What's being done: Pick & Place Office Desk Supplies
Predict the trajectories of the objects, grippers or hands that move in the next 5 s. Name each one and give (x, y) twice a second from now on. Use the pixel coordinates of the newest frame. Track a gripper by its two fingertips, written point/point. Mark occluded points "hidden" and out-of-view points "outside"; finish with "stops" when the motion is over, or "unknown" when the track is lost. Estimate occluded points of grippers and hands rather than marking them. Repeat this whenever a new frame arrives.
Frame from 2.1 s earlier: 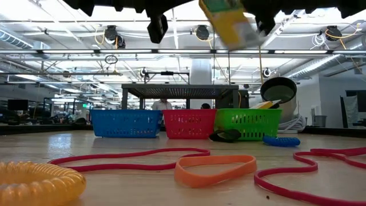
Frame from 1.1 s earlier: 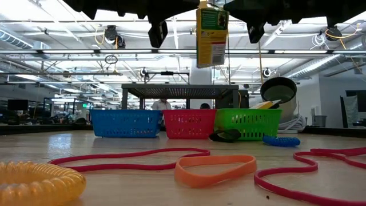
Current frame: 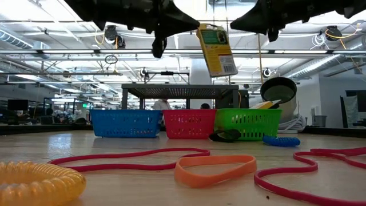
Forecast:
yellow and green package: (217, 50) (221, 41) (221, 23) (228, 10) (230, 13) (230, 25) (233, 41) (241, 47) (246, 60) (248, 83) (250, 106)
robot's left gripper: (200, 24)/(200, 24) (200, 19)/(200, 19) outside outside outside outside (203, 10)/outside (202, 16)/outside (201, 23)/(201, 8) (199, 29)/(200, 14) (199, 31)/(200, 16)
robot's right gripper: (232, 30)/(232, 30) (233, 14)/(233, 15) (238, 0)/(233, 16) (235, 9)/(231, 25) (233, 17)/(232, 19) (231, 24)/(231, 25) (239, 46)/(239, 47) (243, 47)/(244, 48) (253, 51)/(255, 52) (251, 57)/(254, 59) (243, 54)/(249, 59)

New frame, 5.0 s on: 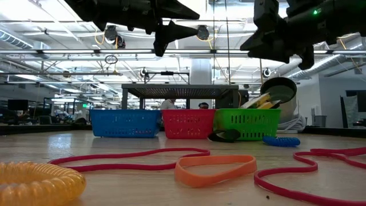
robot's left gripper: (199, 31)/(200, 16) (197, 5)/outside (148, 21)/outside (130, 90)/(128, 70) (125, 150)/(124, 143) (118, 160)/(109, 162) (106, 169)/(99, 173) (119, 150)/(119, 150) (136, 120)/(131, 115) (121, 163)/(112, 163) (110, 184)/(109, 184)
robot's right gripper: (243, 54)/(249, 59) outside outside outside outside outside outside stops

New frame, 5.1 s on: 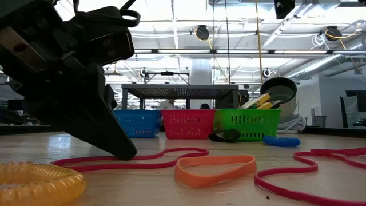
long red rubber band: (130, 160) (148, 116) (166, 72) (179, 41) (177, 60) (175, 80) (173, 102) hidden hidden hidden hidden
robot's left gripper: (113, 183)/(113, 183) (187, 32)/(187, 32) outside (186, 25)/(186, 25) (186, 31)/(186, 30) (185, 31)/(186, 30) (183, 34)/(186, 30) (194, 37)/(191, 20) (209, 101)/(209, 85) (198, 162)/(194, 165) (181, 189)/(177, 200)

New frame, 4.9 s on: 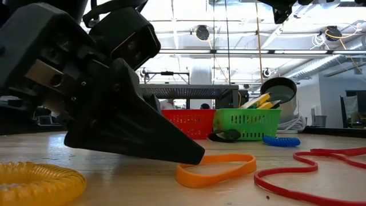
wide orange rubber band: (216, 170) (215, 169) (214, 167) (213, 167) (213, 166) (220, 148) (235, 70) (201, 46) (184, 68) hidden hidden
robot's left gripper: (181, 189)/(175, 201) (182, 198)/(182, 199) (210, 154)/(210, 153) (202, 171)/(200, 171) (185, 200)/(181, 204) (202, 201)/(202, 202) (250, 42)/(250, 42) (199, 20)/(199, 20) (189, 62)/(189, 61) (189, 62)/(191, 60) (188, 64)/(193, 56)

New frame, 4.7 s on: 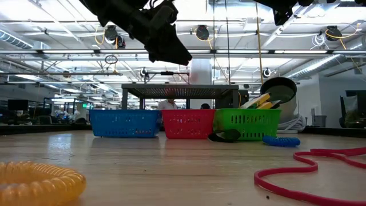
yellow spiral wrist coil: (31, 184) (31, 184) (31, 184) (31, 184) (45, 182) (147, 49) (162, 28) (138, 58) (129, 93) (133, 125) (133, 125)
robot's left gripper: (189, 63)/(192, 58) (197, 52)/(199, 37) outside (94, 155)/(18, 158) (79, 204)/outside (192, 24)/(192, 23) (172, 21)/(172, 21) (134, 58)/(134, 58) (131, 71)/(133, 72) (143, 66)/(152, 62) (150, 61)/(161, 53)
robot's right gripper: outside/(249, 1) outside/(249, 1) outside/(252, 2) (251, 2)/(248, 10) (252, 3)/(248, 11) (251, 3)/(248, 11) (252, 7)/(249, 14) (251, 10)/(248, 18) (240, 15)/(238, 22) (240, 12)/(238, 19) (239, 11)/(238, 19)

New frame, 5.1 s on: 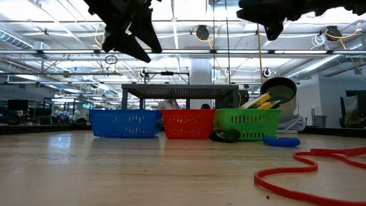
long red rubber band: (320, 177) (320, 177) (320, 177) (320, 177) (320, 177) (320, 177) (320, 177) (320, 177) (314, 172) (312, 170) (285, 112)
robot's left gripper: (151, 61)/(163, 52) (184, 59)/(190, 49) (228, 95)/(235, 79) (267, 127)/(290, 112) (284, 149)/(318, 144) (263, 170)/(290, 177) (254, 179)/(277, 193) (250, 182)/(266, 205) (241, 184)/outside (257, 194)/(258, 194) (281, 79)/(281, 79)
robot's right gripper: (240, 12)/(238, 20) (244, 27)/(242, 34) (251, 20)/(247, 30) (250, 15)/(245, 24) (250, 14)/(245, 23) (249, 14)/(245, 23) (250, 14)/(245, 24) (253, 39)/(249, 47) (257, 43)/(253, 50) (257, 43)/(253, 50) (255, 39)/(252, 47)

